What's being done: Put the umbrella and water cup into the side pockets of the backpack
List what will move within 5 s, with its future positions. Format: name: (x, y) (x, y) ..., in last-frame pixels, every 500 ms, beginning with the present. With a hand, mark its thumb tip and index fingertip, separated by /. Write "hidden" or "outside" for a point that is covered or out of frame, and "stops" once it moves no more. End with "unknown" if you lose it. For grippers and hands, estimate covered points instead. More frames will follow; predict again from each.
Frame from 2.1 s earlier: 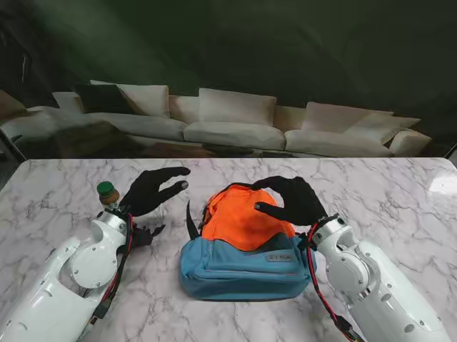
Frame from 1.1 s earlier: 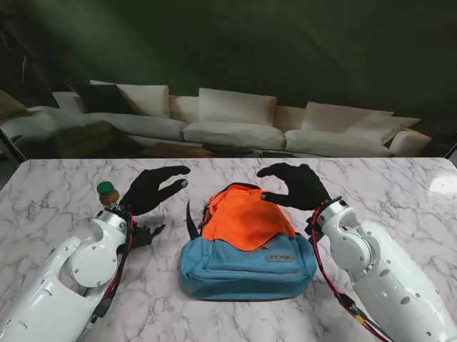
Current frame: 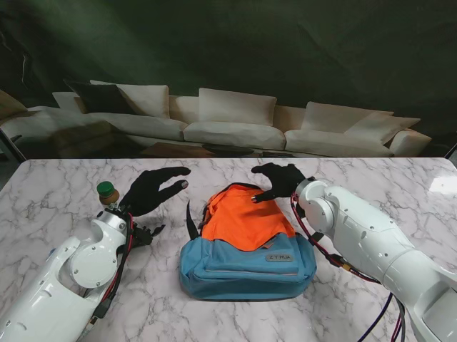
orange and blue backpack: (246, 246) (246, 246) (246, 246) (245, 246) (243, 245) (246, 229) (245, 214) (244, 220) (245, 225) stops
left robot hand: (187, 184)/(190, 171) (189, 183)/(191, 171) (189, 184)/(191, 171) (189, 185)/(191, 172) (188, 184)/(191, 171) (188, 184)/(191, 171) (186, 183)/(190, 169) (188, 185)/(190, 162) (195, 190)/(196, 149) (216, 194)/(220, 136) (230, 191)/(228, 146)
right robot hand: (253, 199)/(252, 170) (248, 212)/(250, 177) (249, 212)/(253, 177) (250, 208)/(252, 183) (248, 196)/(249, 178) (254, 175)/(257, 158) (255, 162)/(260, 145) (259, 173)/(263, 153) (263, 180)/(265, 159) (259, 180)/(263, 161) (256, 182)/(260, 160)

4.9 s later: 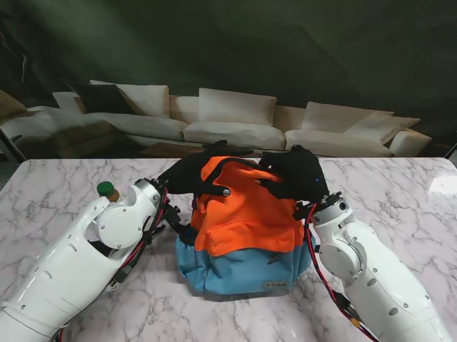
orange and blue backpack: (246, 227) (246, 227) (249, 231) (249, 230) (253, 223) stops
left robot hand: (229, 192)/(228, 143) (232, 184)/(227, 157) (236, 189)/(234, 165) (229, 192)/(229, 171) (203, 197)/(204, 179) (195, 205)/(196, 190) (199, 216)/(198, 203) (202, 226)/(201, 216) (191, 218)/(196, 198) (168, 203)/(177, 167) (111, 185)/(100, 130)
right robot hand: (256, 181)/(261, 162) (255, 188)/(255, 154) (255, 202)/(255, 152) (261, 192)/(256, 169) (264, 189)/(260, 168) (264, 188)/(260, 168) (262, 189)/(258, 168) (260, 189)/(255, 169) stops

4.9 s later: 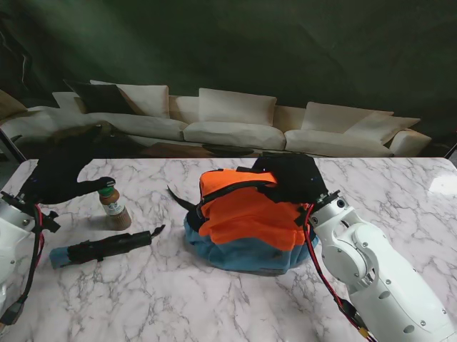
green-capped coffee bottle: (114, 206) (114, 206) (114, 206) (114, 206) (114, 206) (117, 205) (125, 203) (128, 194) (121, 174) (135, 174) (163, 178)
left robot hand: (114, 182)/(102, 127) (96, 205)/(88, 160) (96, 228)/(87, 186) (104, 240)/(97, 201) (113, 233)/(100, 196) (129, 225)/(107, 194) (142, 213)/(119, 193) (144, 201)/(124, 185) (138, 186)/(118, 166) (151, 189)/(131, 165) (178, 194)/(159, 170)

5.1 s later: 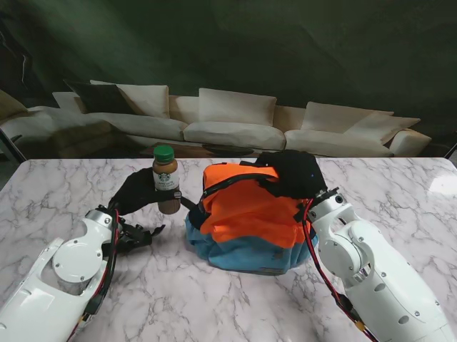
green-capped coffee bottle: (166, 179) (179, 177) (188, 179) (196, 184) (198, 189) (201, 188) (205, 190) (204, 189) (204, 188) (208, 185) (211, 193)
left robot hand: (181, 194)/(161, 170) (193, 193)/(174, 169) (202, 194)/(183, 171) (209, 198)/(191, 175) (211, 203)/(193, 180) (214, 200)/(197, 178) (218, 203)/(201, 179) (218, 203)/(201, 178) (217, 201)/(200, 176) (222, 200)/(205, 174) (225, 208)/(209, 180)
right robot hand: (259, 182)/(255, 164) (259, 184)/(255, 165) (259, 184)/(255, 165) (259, 185)/(255, 166) (258, 185)/(255, 166) (255, 185)/(254, 166) (254, 186)/(253, 167) (253, 186)/(252, 167) (252, 186)/(251, 167) (250, 187)/(249, 168) (247, 193)/(247, 170)

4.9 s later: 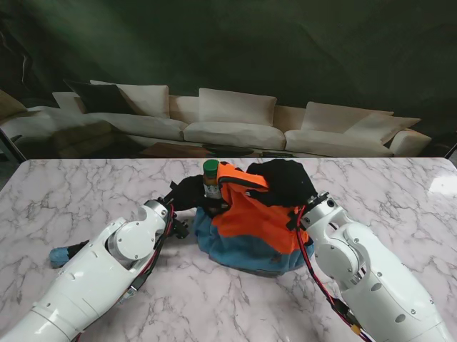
green-capped coffee bottle: (212, 191) (202, 207) (202, 208) (201, 201) (201, 201) (200, 203) (200, 203) (201, 203) (201, 202) (200, 200) (197, 199)
left robot hand: (227, 206)/(211, 179) (208, 222)/(198, 190) (211, 219)/(201, 184) (205, 210)/(195, 180) (203, 212)/(196, 181) (200, 214)/(197, 179) (197, 209)/(201, 161) (209, 205)/(219, 148) (225, 196)/(233, 150) (232, 185)/(233, 162) (225, 180)/(233, 158)
right robot hand: (247, 193)/(247, 170) (244, 194)/(243, 172) (243, 194)/(243, 173) (243, 194)/(242, 173) (243, 194)/(241, 173) (242, 193)/(242, 172) (244, 191)/(243, 170) (243, 190)/(243, 168) (241, 191)/(240, 169) (244, 195)/(242, 169) (260, 203)/(253, 165)

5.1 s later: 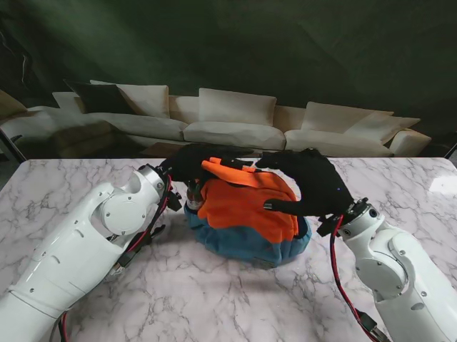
orange and blue backpack: (248, 214) (249, 215) (251, 215) (249, 218) (250, 222) (253, 225) (254, 225) (254, 226) (254, 228) (241, 232) (244, 200)
green-capped coffee bottle: (196, 198) (197, 197) (204, 190) hidden hidden hidden hidden hidden (224, 194) hidden hidden
left robot hand: (223, 179)/(233, 157) (223, 178)/(234, 157) (218, 176)/(230, 152) (225, 170)/(241, 150) (230, 172)/(244, 153) (233, 174)/(246, 154) (233, 174)/(246, 154) (234, 174)/(248, 154) (240, 176)/(257, 147) (231, 164)/(236, 133) (224, 167)/(231, 143)
right robot hand: (264, 205)/(256, 164) (278, 211)/(272, 179) (259, 235)/(250, 202) (246, 238)/(235, 218) (249, 219)/(248, 202) (250, 180)/(262, 156) (226, 196)/(225, 160) (237, 207)/(230, 169) (239, 203)/(243, 173) (247, 187)/(253, 166) (255, 172)/(261, 163)

